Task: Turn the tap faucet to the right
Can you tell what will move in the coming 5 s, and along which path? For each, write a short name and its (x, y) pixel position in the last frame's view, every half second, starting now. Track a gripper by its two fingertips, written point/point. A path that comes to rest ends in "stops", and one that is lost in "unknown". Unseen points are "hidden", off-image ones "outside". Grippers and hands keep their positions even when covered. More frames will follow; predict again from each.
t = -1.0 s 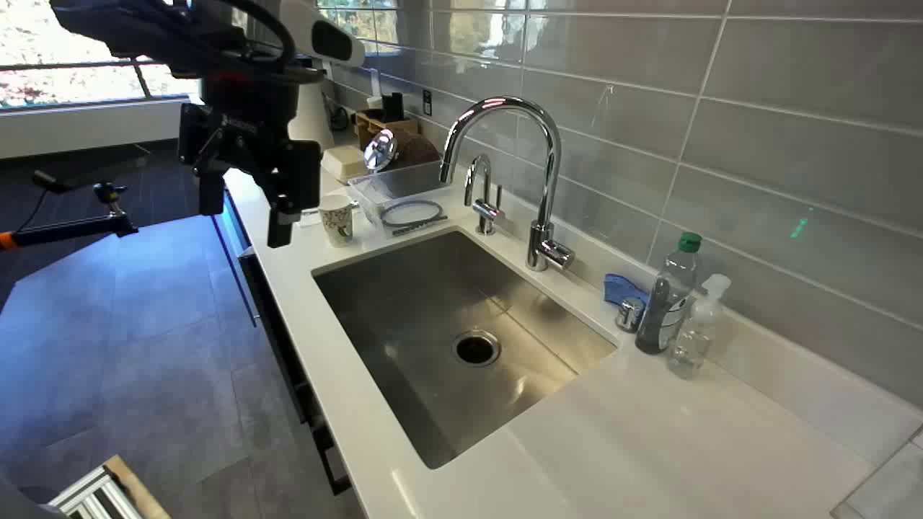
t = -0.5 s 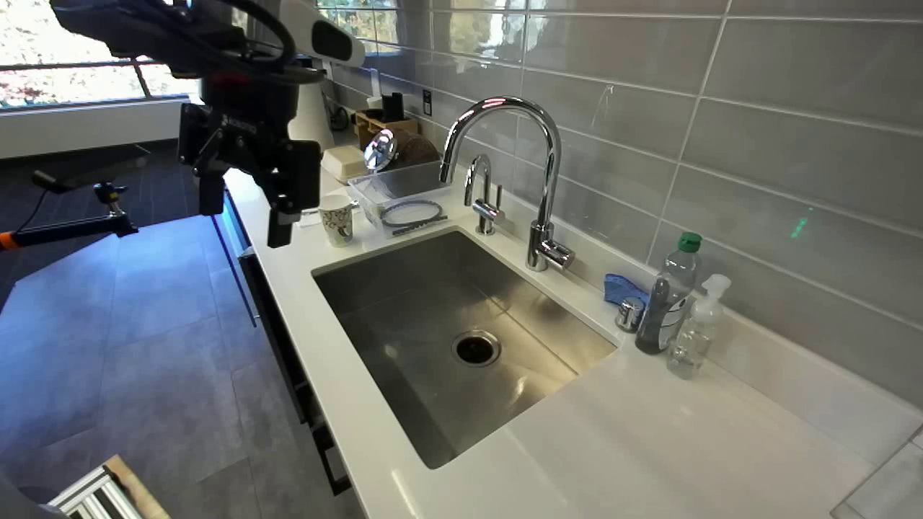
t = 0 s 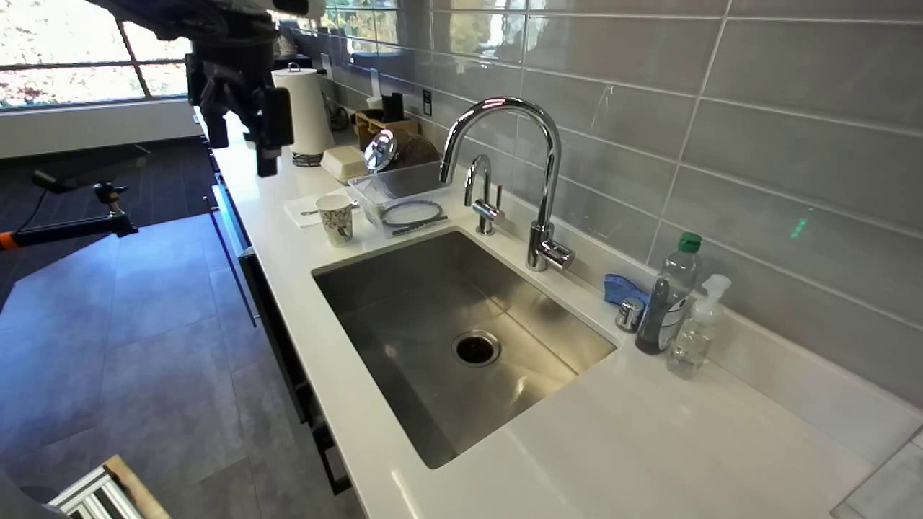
gripper: (269, 176)/(224, 151) (358, 99)/(339, 89) (423, 85)/(423, 84) (445, 109)/(445, 109) (443, 109)/(443, 109) (439, 121)/(439, 121) (448, 126)/(447, 126) (450, 126)/(450, 126) (451, 126)/(451, 126) (458, 128)/(458, 128) (474, 128)/(474, 128)

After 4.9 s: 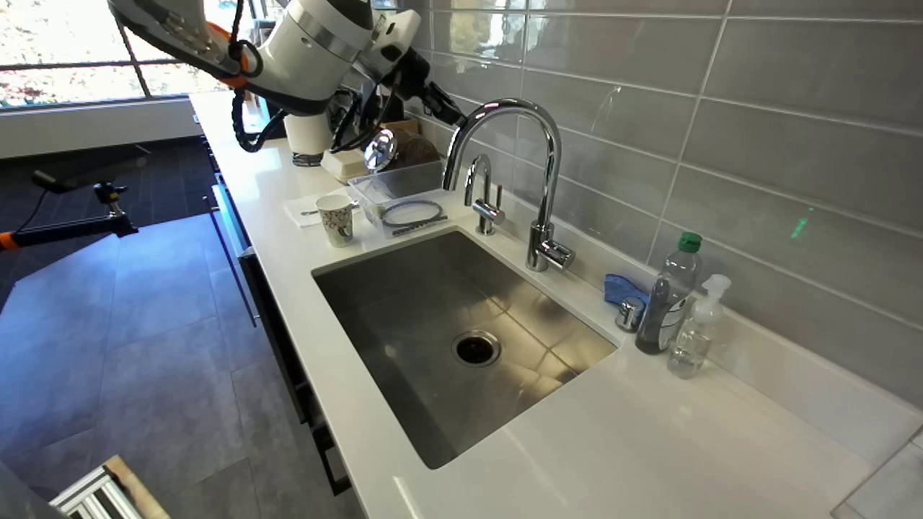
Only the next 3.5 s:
large chrome gooseneck faucet: (512, 169) (523, 173) (538, 179) (551, 182) (558, 182) stops
gripper: (471, 127)/(471, 127) (496, 137)/(496, 137) (525, 143)/(525, 142) (547, 140)/(547, 140) (567, 139)/(567, 138) (530, 164)/(530, 164) (482, 181)/(476, 182) (443, 167)/(419, 171)

